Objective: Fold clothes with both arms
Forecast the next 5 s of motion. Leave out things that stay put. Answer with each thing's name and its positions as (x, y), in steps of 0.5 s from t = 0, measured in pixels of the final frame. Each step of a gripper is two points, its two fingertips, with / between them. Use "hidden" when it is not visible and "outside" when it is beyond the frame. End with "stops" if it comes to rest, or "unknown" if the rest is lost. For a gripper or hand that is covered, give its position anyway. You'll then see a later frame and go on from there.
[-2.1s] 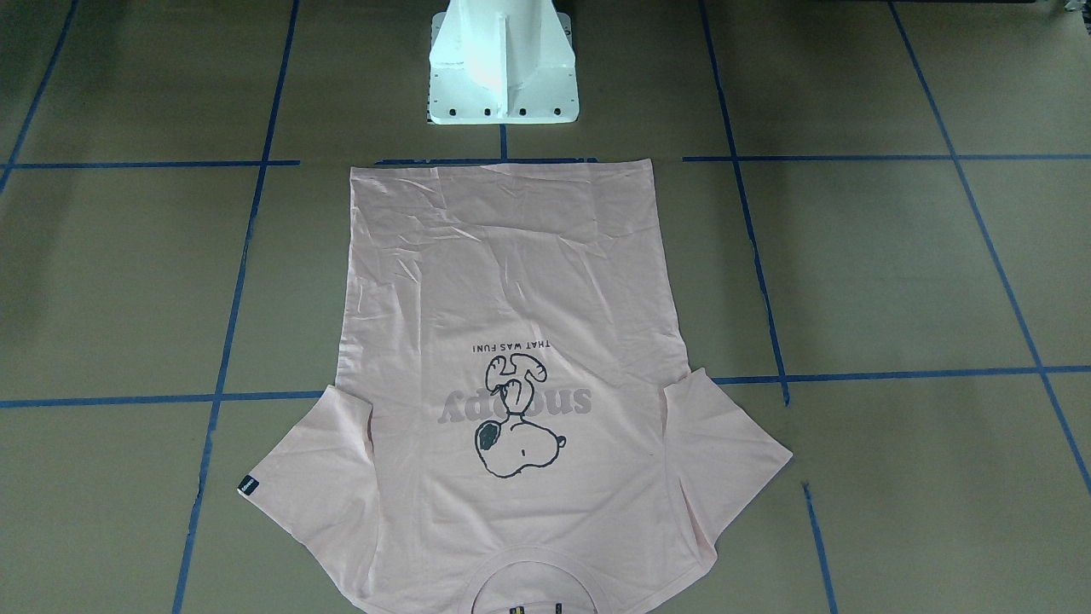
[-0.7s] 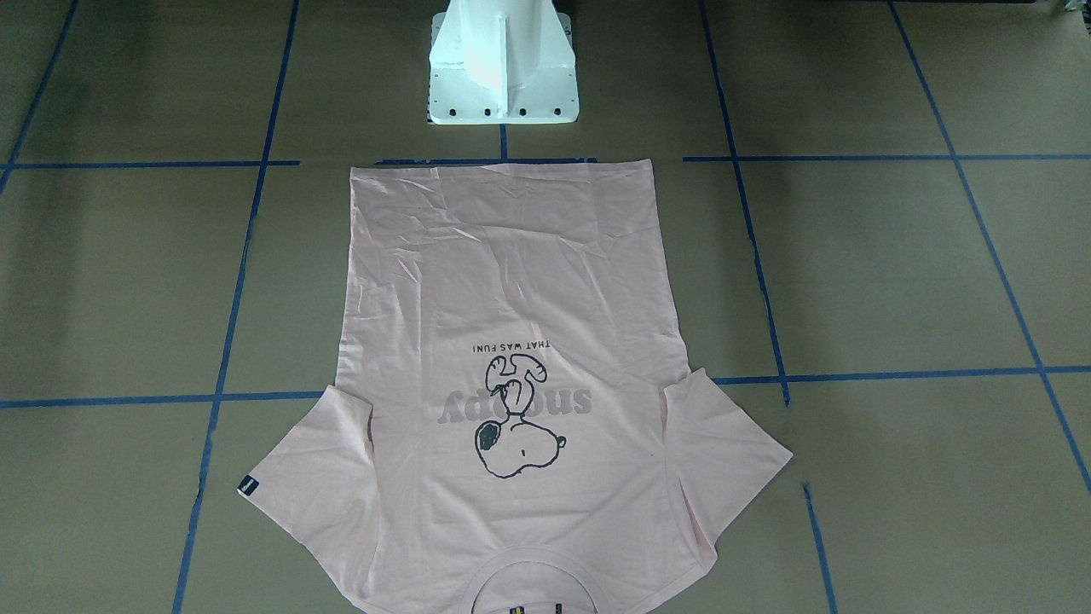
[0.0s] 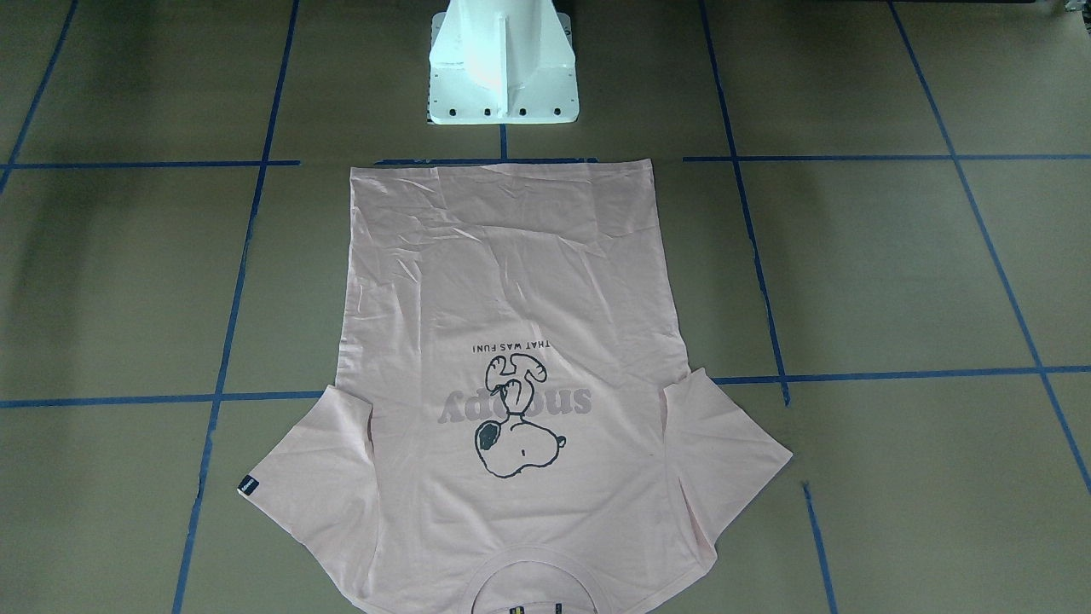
robot's left gripper: outside outside outside stops
robot's right gripper: outside (22, 428)/outside (180, 487)/(119, 493) (236, 496)/(191, 497) (267, 490)/(225, 491) (276, 487)/(239, 488) (270, 489)/(233, 490) (265, 491)/(232, 492) (251, 493)/(249, 493) (270, 480)/(269, 480) (353, 466)/(352, 466)

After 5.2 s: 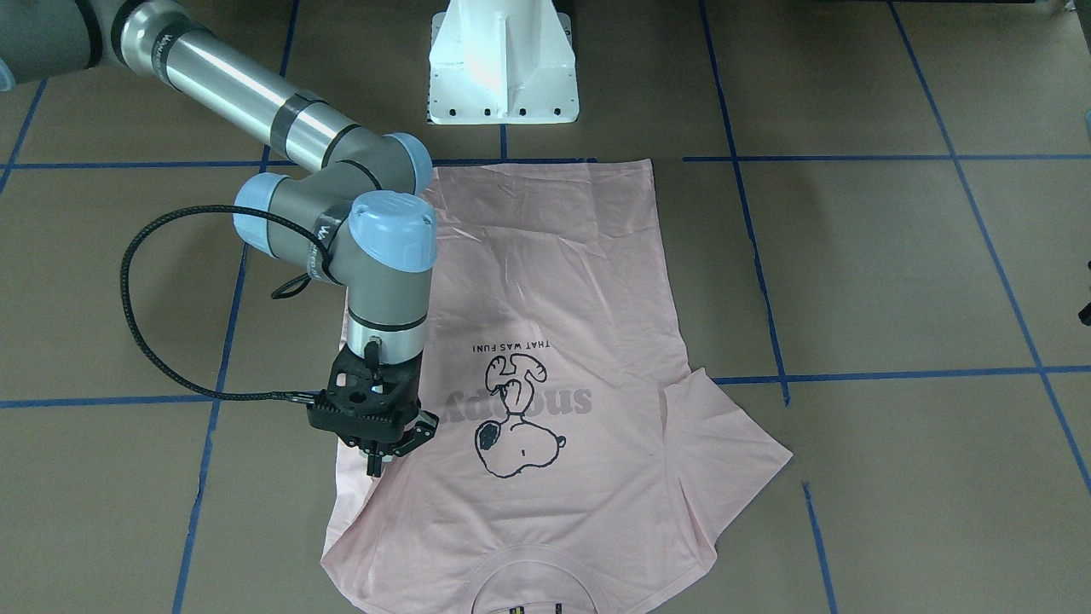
robot's left gripper: outside/(1086, 324) outside/(1084, 325) (1086, 380)/(1004, 340) (924, 408)/(862, 390) (825, 438)/(784, 436) (809, 454)/(773, 452) (796, 455)/(765, 453) (777, 456)/(773, 456) (756, 447)/(756, 447) (682, 413)/(681, 413) (649, 426)/(641, 427)
robot's right gripper: (377, 471)/(376, 471) (412, 476)/(371, 468) (401, 488)/(321, 484) (216, 473)/(125, 489) (153, 449)/(61, 468) stops

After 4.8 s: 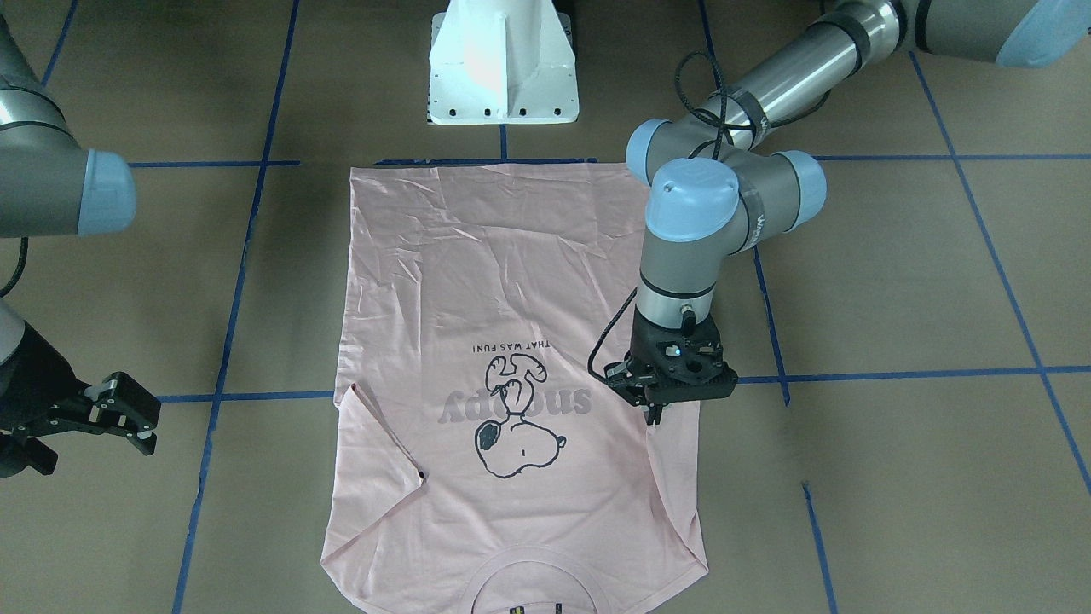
robot's left gripper: (652, 419)/(651, 419) (651, 421)/(611, 421) (653, 343)/(584, 331) (639, 237)/(579, 219) (636, 184)/(585, 175) (646, 176)/(615, 173) (654, 177)/(626, 175) (658, 176)/(632, 174) stops
robot's right gripper: (151, 448)/(59, 466) (190, 432)/(102, 450) (333, 336)/(261, 344) (376, 203)/(318, 206) (388, 150)/(337, 150) (393, 142)/(342, 143) stops

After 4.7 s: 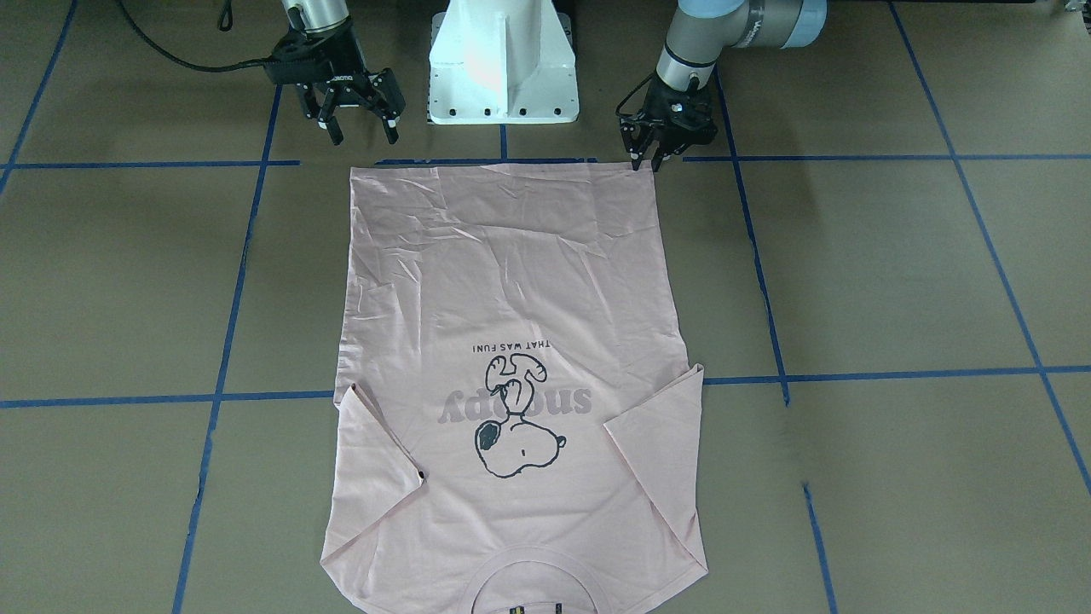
robot's right gripper: (393, 142)/(342, 144) (394, 142)/(343, 144) (393, 143)/(342, 144) (391, 144)/(340, 145) (384, 152)/(342, 152) (368, 168)/(338, 167) (361, 178)/(334, 176) (365, 182)/(339, 181) (371, 186)/(348, 184) (362, 186)/(360, 186) (359, 171)/(358, 171)

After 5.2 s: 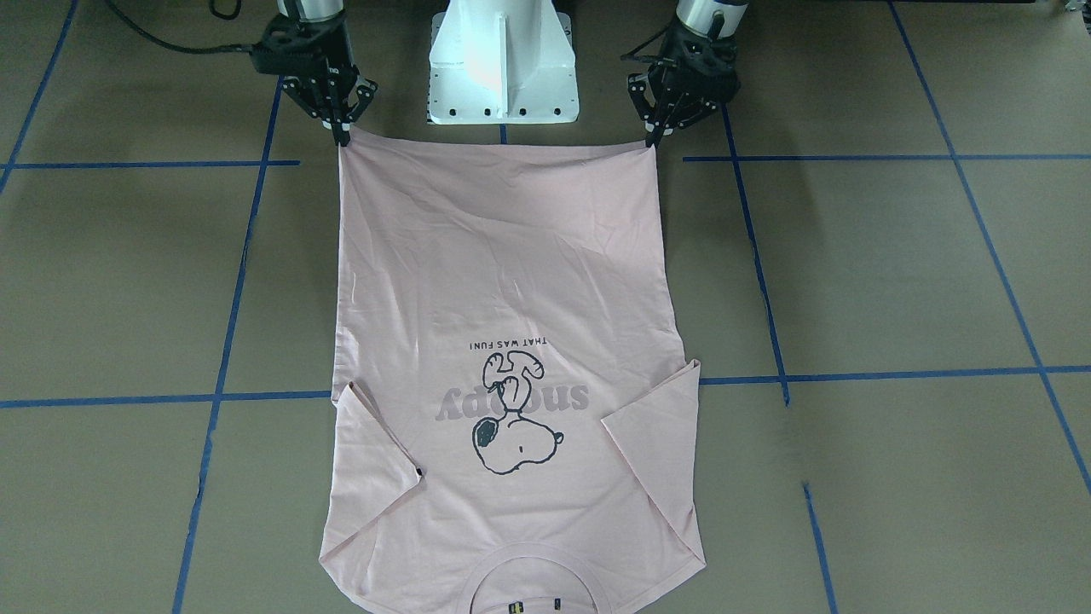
pink Snoopy T-shirt: (510, 391) (503, 385) (496, 380) (493, 388) (494, 410) (499, 421) (501, 426) (501, 426) (501, 426) (510, 427) (529, 427)
robot's left gripper: (649, 147)/(648, 147) (646, 74)/(645, 74) (652, 150)/(651, 150) (665, 262)/(664, 262) (673, 380)/(672, 379) (713, 484)/(709, 483) (755, 491)/(697, 479) (758, 385)/(690, 366) (707, 335)/(664, 325) (676, 317)/(638, 308) (652, 309)/(649, 309)
robot's right gripper: (345, 145)/(344, 145) (326, 70)/(326, 70) (305, 122)/(305, 122) (298, 256)/(297, 256) (305, 366)/(305, 366) (296, 488)/(284, 485) (308, 501)/(239, 492) (295, 456)/(219, 453) (293, 449)/(216, 447) stops

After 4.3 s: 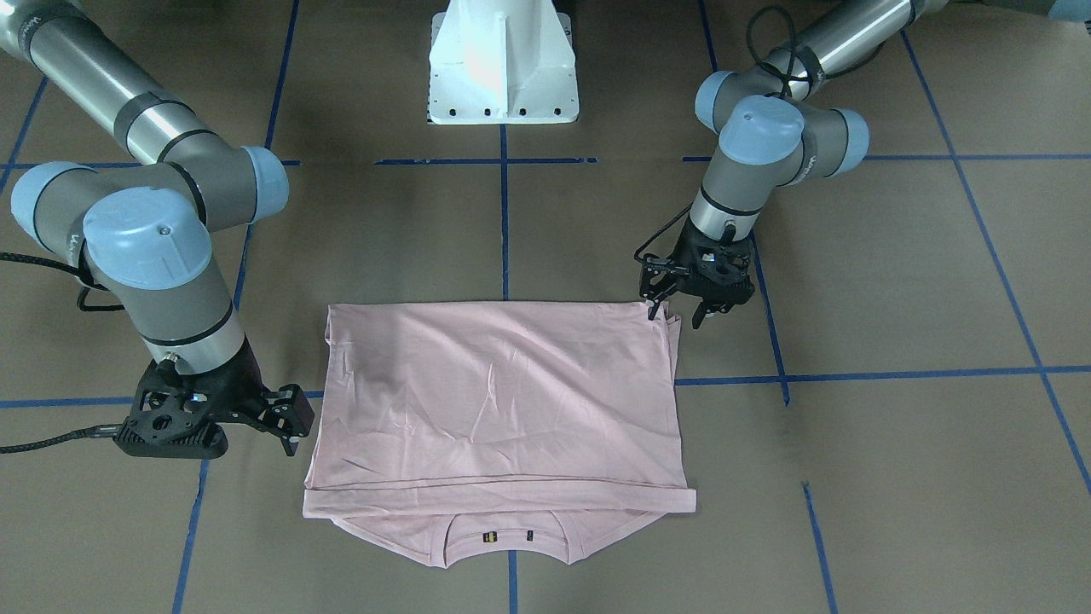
pink Snoopy T-shirt: (501, 426) (520, 427) (539, 427) (559, 428) (595, 443) (632, 458) (651, 466) stops
robot's left gripper: (692, 327)/(652, 318) (662, 312)/(639, 307) (661, 313)/(660, 312) (744, 361)/(743, 361) (820, 477)/(819, 476) (863, 543)/(857, 542) (901, 535)/(841, 520) (912, 526)/(833, 505) stops
robot's right gripper: (292, 449)/(216, 447) (291, 449)/(214, 447) (291, 448)/(214, 445) (304, 440)/(229, 438) (322, 431)/(248, 430) (358, 417)/(285, 417) (462, 393)/(400, 388) (509, 400)/(464, 395) (511, 407)/(471, 402) stops

